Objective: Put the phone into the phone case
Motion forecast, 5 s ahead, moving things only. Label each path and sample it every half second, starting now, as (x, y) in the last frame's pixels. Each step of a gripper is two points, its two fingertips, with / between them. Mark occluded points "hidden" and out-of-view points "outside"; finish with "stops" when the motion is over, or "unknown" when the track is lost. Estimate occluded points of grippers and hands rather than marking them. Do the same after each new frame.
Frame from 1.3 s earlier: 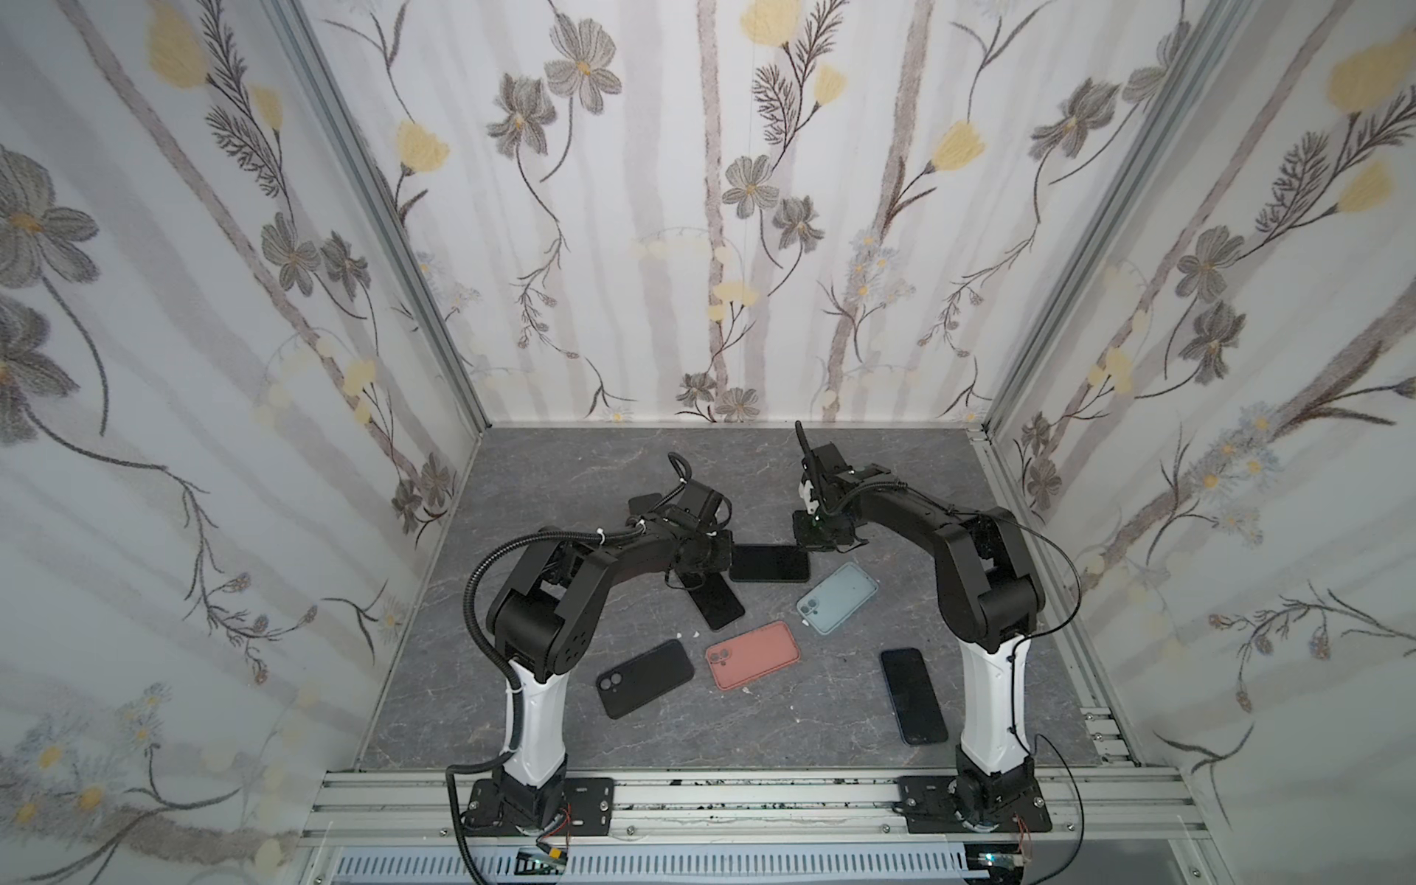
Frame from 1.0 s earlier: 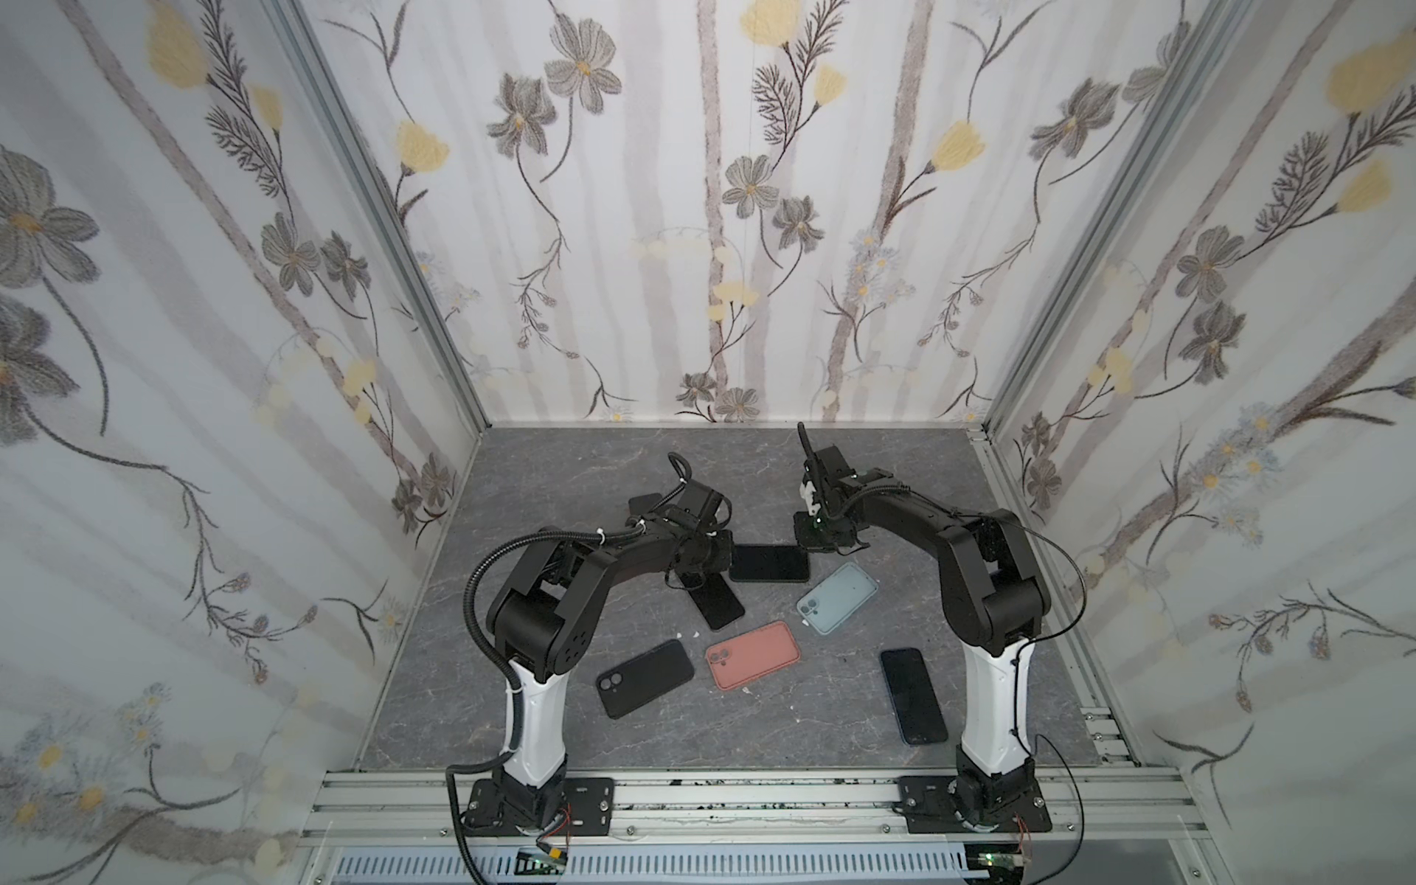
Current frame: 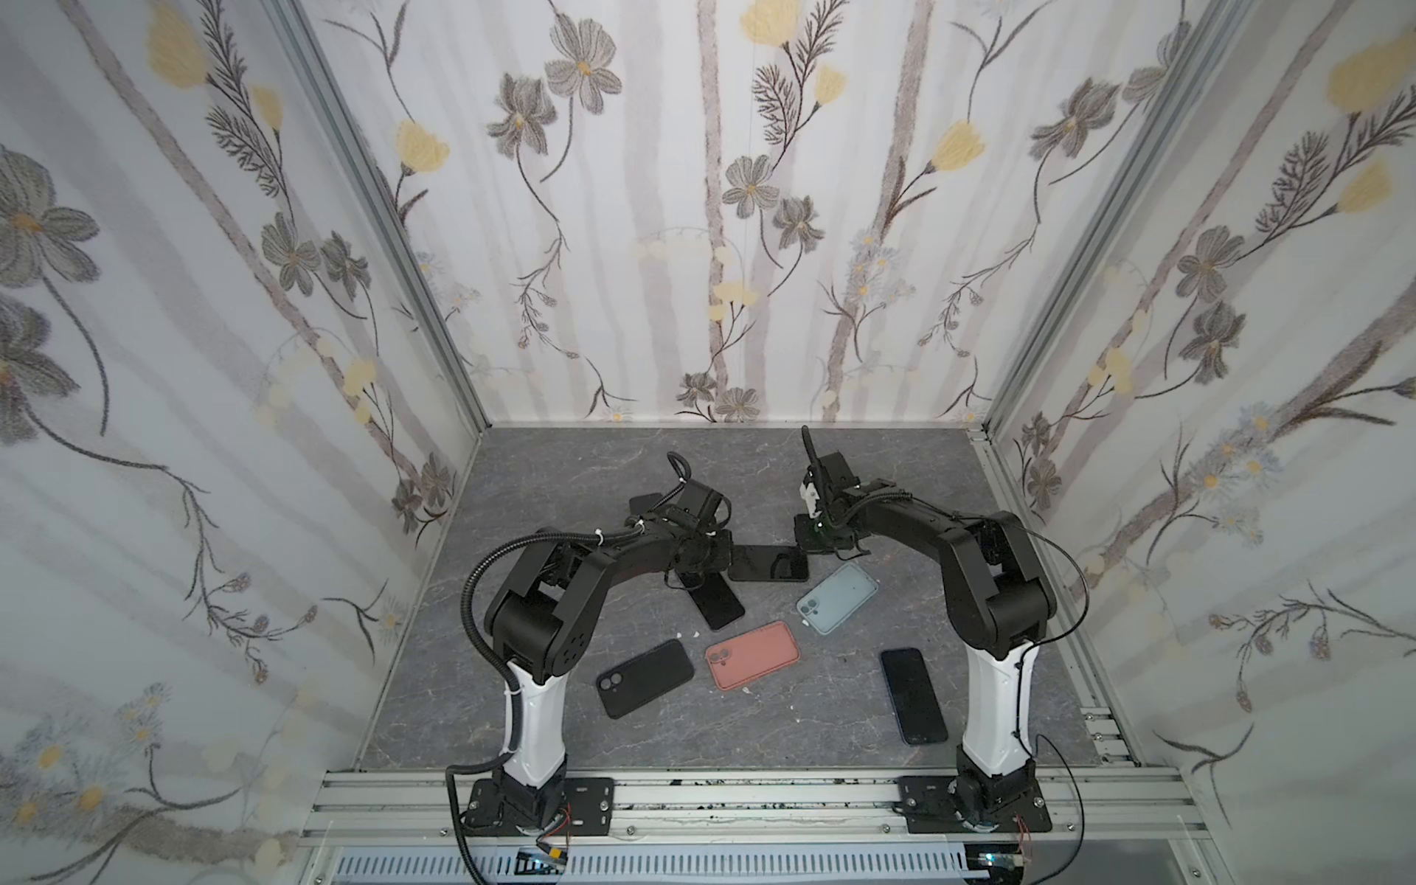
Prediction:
black phone in dark case: (768, 564) (768, 564) (768, 564) (768, 564) (768, 564) (768, 564) (784, 543) (801, 522) (818, 503) (840, 493) (861, 484)
robot's left gripper: (722, 559)/(729, 558) (727, 534)/(734, 533) (695, 505)/(715, 507) (686, 571)/(715, 604) (688, 577)/(721, 621) (684, 576)/(719, 618) (682, 576)/(718, 618) (681, 577)/(717, 618) (679, 576)/(716, 615) (677, 575)/(715, 612) (677, 569)/(714, 604)
robot's right gripper: (803, 556)/(806, 556) (796, 535)/(810, 534) (782, 502)/(826, 467) (769, 569)/(783, 516) (766, 577)/(777, 532) (763, 581)/(773, 537) (760, 579)/(768, 545) (766, 553)/(780, 525) (810, 500)/(837, 486) (854, 479)/(887, 478) (852, 478)/(896, 476)

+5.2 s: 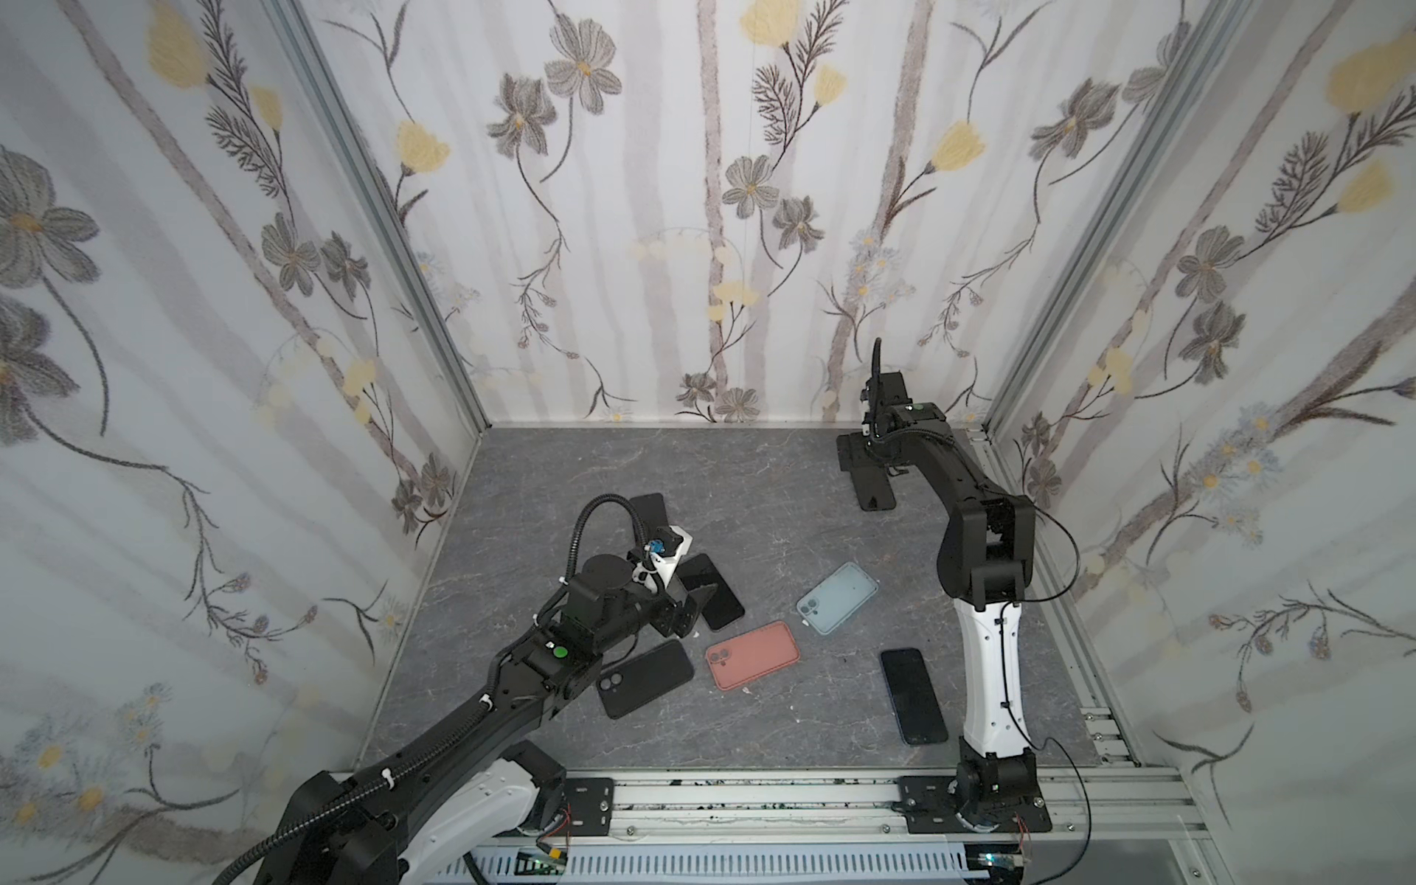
robot's left gripper: (675, 555)/(713, 586) (658, 558)/(695, 568) (650, 602)/(686, 606) (639, 621)/(673, 618) (653, 648)/(680, 644) (682, 660)/(707, 660) (695, 662)/(714, 664) (699, 659)/(717, 661) (698, 652)/(717, 654) (703, 657)/(719, 660) (711, 655)/(721, 658)
robot's right gripper: (847, 459)/(892, 455) (791, 502)/(832, 488) (734, 608)/(773, 580) (698, 618)/(741, 590) (698, 610)/(742, 585) (739, 591)/(786, 571) (792, 582)/(846, 568) (800, 587)/(854, 573) (798, 587)/(852, 573) (798, 597)/(850, 582) (800, 601)/(852, 586)

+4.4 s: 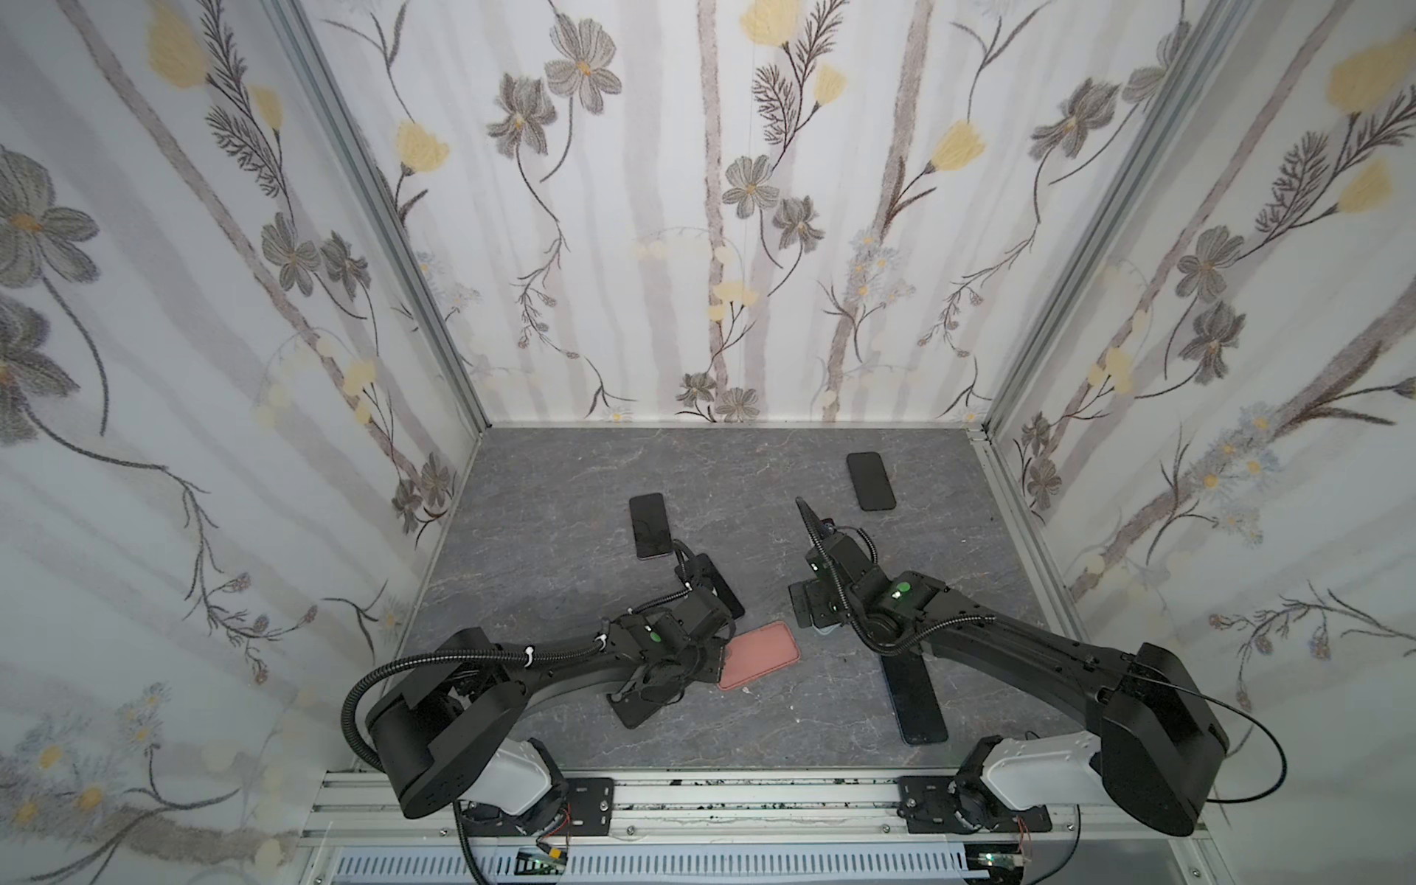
robot's left gripper: (701, 657)/(719, 660) (710, 656)/(721, 658) (715, 652)/(722, 654) (716, 650)/(723, 652) (716, 619)/(735, 623) (659, 569)/(691, 577) (622, 580)/(665, 589) stops
robot's right gripper: (797, 595)/(849, 580) (800, 600)/(851, 585) (801, 601)/(853, 586) (801, 601)/(854, 586) (788, 591)/(839, 576) (714, 581)/(761, 559) (686, 596)/(730, 573) (688, 605)/(731, 582) (693, 602)/(727, 585) (697, 598)/(728, 582) (707, 583)/(738, 565)

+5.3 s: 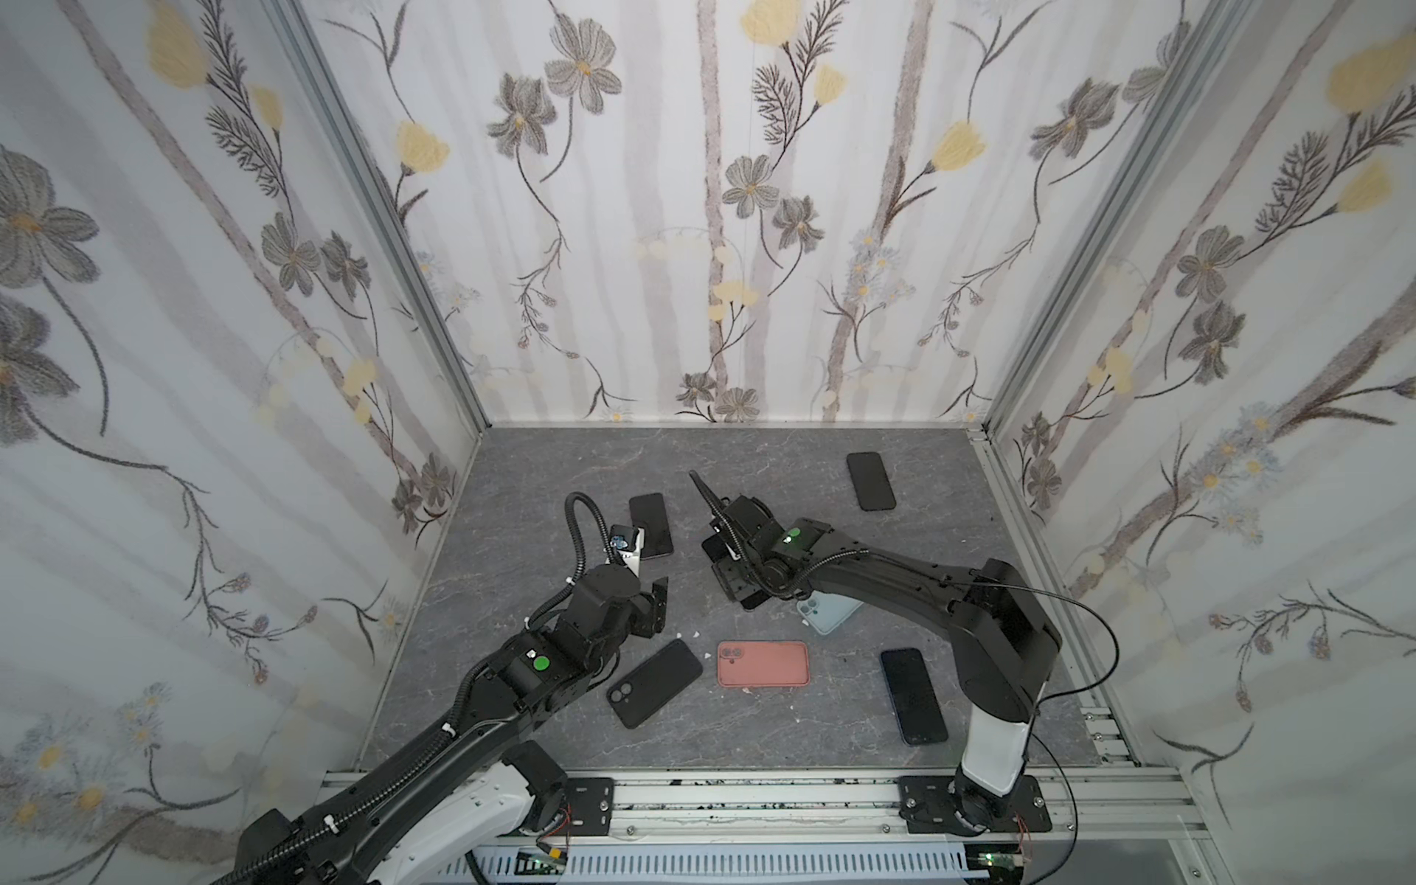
black phone with light edge: (737, 571) (768, 571) (770, 572) (752, 584) (750, 582) (734, 546) (723, 508) (712, 496) (710, 502) (710, 511) (721, 515)
robot's left gripper: (623, 573)/(665, 582) (664, 543)/(704, 547) (719, 562)/(745, 561) (733, 580)/(742, 579) (734, 579)/(736, 578) (712, 545)/(714, 544) (692, 501)/(693, 501) (673, 495)/(673, 496) (668, 499)/(668, 500) (669, 507)/(668, 508) (666, 513)/(666, 514)
robot's right gripper: (725, 577)/(757, 559) (759, 588)/(793, 568) (763, 596)/(794, 572) (742, 613)/(770, 583) (739, 610)/(774, 573) (775, 544)/(830, 516) (817, 541)/(852, 520) (775, 547)/(793, 525) (759, 545)/(768, 518) (760, 541)/(763, 525) (751, 529)/(752, 527)

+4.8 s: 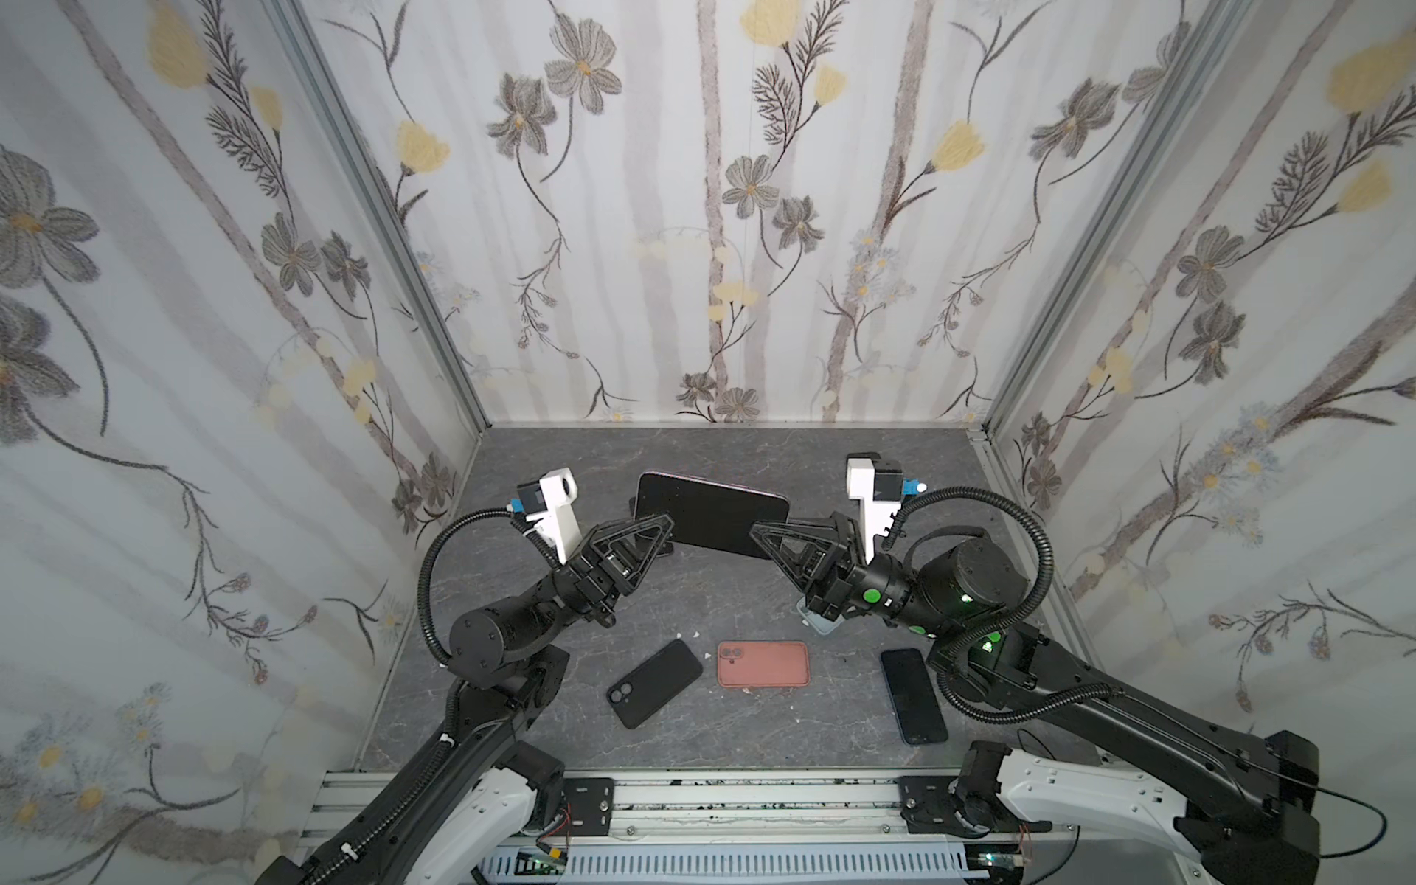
black phone with light edge: (710, 516) (738, 513) (765, 511) (777, 589) (780, 649) (778, 652) stops
robot's left gripper: (668, 512)/(668, 514) (672, 496)/(671, 513) (623, 487)/(651, 490) (681, 588)/(711, 587) (696, 653)/(727, 652) (705, 643)/(734, 640) (712, 649)/(736, 642) (714, 657)/(737, 650) (721, 658)/(743, 651) stops
robot's right gripper: (752, 530)/(753, 527) (754, 529)/(754, 526) (794, 528)/(796, 528) (798, 604)/(800, 604) (800, 664)/(802, 664) (790, 646)/(792, 647) (786, 651)/(788, 652) (789, 649)/(791, 650) (792, 653)/(794, 654) (799, 661)/(800, 662) (798, 663)/(799, 664)

